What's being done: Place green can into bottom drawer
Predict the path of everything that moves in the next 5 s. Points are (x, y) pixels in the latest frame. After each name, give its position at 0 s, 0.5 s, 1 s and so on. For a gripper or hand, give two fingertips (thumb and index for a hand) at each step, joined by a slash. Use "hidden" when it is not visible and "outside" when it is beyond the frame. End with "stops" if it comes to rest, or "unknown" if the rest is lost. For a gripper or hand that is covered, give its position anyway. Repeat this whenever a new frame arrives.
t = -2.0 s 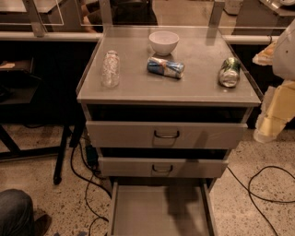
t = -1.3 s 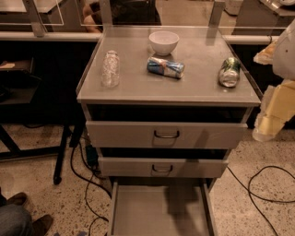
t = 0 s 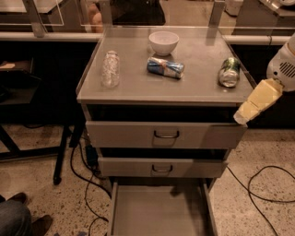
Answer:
robot gripper: (237, 120)/(288, 77) (228, 104)/(285, 77) (219, 88)/(281, 77) (219, 87)/(282, 78) (214, 82)/(276, 76) (206, 74)/(266, 74) (200, 71)/(257, 72) (194, 65)/(250, 65) (194, 65)/(249, 65) (197, 69)/(250, 68) (206, 77)/(254, 75)
human hand: outside outside outside (12, 159)/(1, 170) (17, 155)/(7, 167) (26, 149)/(15, 162) (38, 138)/(29, 151) (46, 141)/(37, 154) (51, 156)/(42, 169) (44, 166)/(38, 178) (13, 153)/(17, 164)

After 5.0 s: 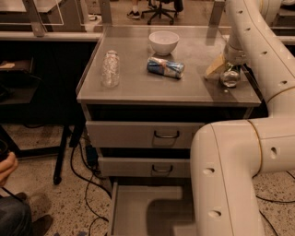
green can: (230, 72) (232, 73) (231, 72) (230, 72) (231, 72) (233, 72) (239, 72) (239, 64) (240, 56) stops
robot gripper: (206, 77)/(254, 75) (205, 76)/(252, 74) (207, 75)/(251, 74) (208, 76)/(250, 74) (208, 76)/(251, 74) (213, 76)/(251, 73) (225, 77)/(252, 72) (226, 67)/(253, 63) (227, 59)/(254, 54) (224, 60)/(251, 55) (224, 60)/(250, 55)

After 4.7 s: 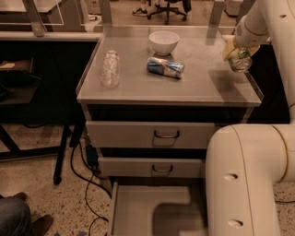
green can: (238, 56) (239, 56) (240, 56) (233, 52) (231, 53) (229, 57) (224, 62) (219, 68) (211, 85) (207, 98) (206, 103)
robot gripper: (224, 59)/(251, 55) (224, 60)/(249, 55) (224, 60)/(249, 55) (219, 57)/(242, 52) (216, 58)/(240, 53) (214, 62)/(239, 57) (209, 66)/(234, 62) (203, 72)/(228, 68) (195, 88)/(220, 85) (191, 101)/(216, 97) (190, 106)/(215, 103)

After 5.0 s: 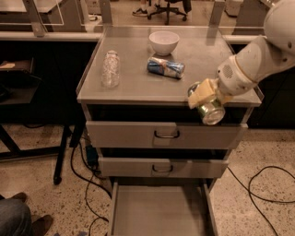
green can: (206, 103) (204, 118) (202, 133) (199, 150) (195, 169) (191, 182) (185, 186) (178, 190) (176, 194) (172, 203) (170, 208)
robot gripper: (190, 106)/(215, 103) (187, 120)/(213, 118) (185, 134)/(211, 134) (182, 149)/(207, 151) (179, 166)/(202, 172) (177, 178)/(198, 186) (172, 181)/(192, 191) (167, 185)/(185, 197) (166, 187)/(183, 200) (163, 195)/(178, 208) (161, 199)/(176, 213)

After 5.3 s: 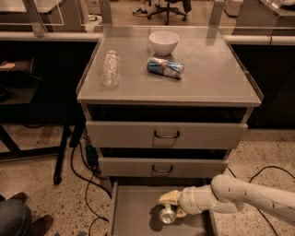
green can: (169, 211) (164, 216) (159, 221) (158, 221) (157, 221) (156, 221) (155, 222) (159, 218) stops
robot gripper: (159, 201)/(174, 216) (156, 206)/(169, 222) (153, 211)/(164, 228) (153, 211)/(162, 229) (153, 211)/(160, 228) (153, 211)/(160, 229) (153, 212)/(159, 230) (156, 209)/(163, 227) stops

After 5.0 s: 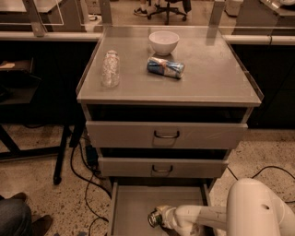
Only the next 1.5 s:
robot gripper: (156, 208)/(163, 226) (156, 208)/(164, 226) (157, 207)/(164, 226) (157, 200)/(167, 233)

